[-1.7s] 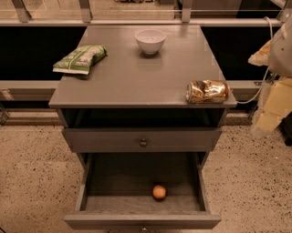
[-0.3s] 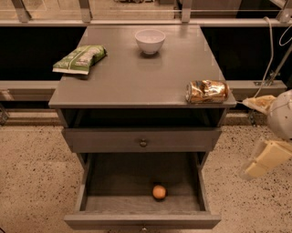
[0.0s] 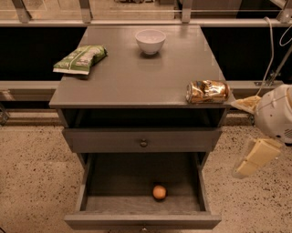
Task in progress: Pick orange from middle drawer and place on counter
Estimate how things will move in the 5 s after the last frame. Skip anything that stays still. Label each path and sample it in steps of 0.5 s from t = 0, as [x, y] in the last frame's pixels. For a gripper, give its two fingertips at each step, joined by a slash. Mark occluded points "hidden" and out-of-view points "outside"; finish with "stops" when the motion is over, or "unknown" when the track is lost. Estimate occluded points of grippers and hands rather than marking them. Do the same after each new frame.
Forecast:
robot gripper: [231, 104]/[235, 175] [211, 143]/[209, 208] [206, 155]/[198, 210] [195, 157]/[186, 212] [177, 161]/[167, 213] [176, 163]/[168, 215] [174, 167]/[167, 216] [170, 172]/[163, 212] [165, 173]/[158, 201] [164, 176]/[157, 203] [162, 180]/[155, 200]

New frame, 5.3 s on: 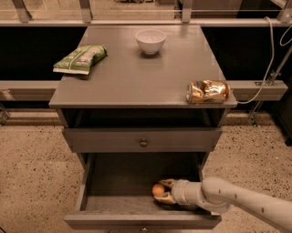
orange: [158, 190] [157, 187] [157, 180] [161, 167] [165, 155] [163, 147] [162, 127] [163, 93] [158, 62] [155, 45] [162, 49]
robot gripper: [160, 182]/[154, 197] [157, 178]/[153, 195] [156, 171]/[153, 188] [159, 157]/[158, 177] [162, 143]/[162, 165] [159, 136]/[161, 159] [158, 114]/[161, 140] [157, 79]/[162, 108] [153, 48]/[156, 76] [152, 32]/[153, 56] [160, 38]/[159, 59]

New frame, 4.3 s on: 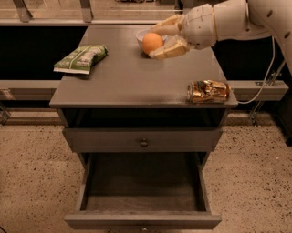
orange: [153, 44] [160, 47] [167, 51] [172, 57] [171, 63] [167, 64] [163, 64] [159, 64] [156, 65] stops
robot gripper: [150, 30]/[151, 56] [158, 36]/[157, 58] [165, 41]/[164, 60] [171, 49]/[168, 65] [170, 55]/[167, 70] [166, 56]/[163, 71] [162, 56]/[158, 71] [158, 56]/[154, 71] [157, 56]/[152, 73] [156, 55]/[150, 75] [163, 47]/[151, 84]

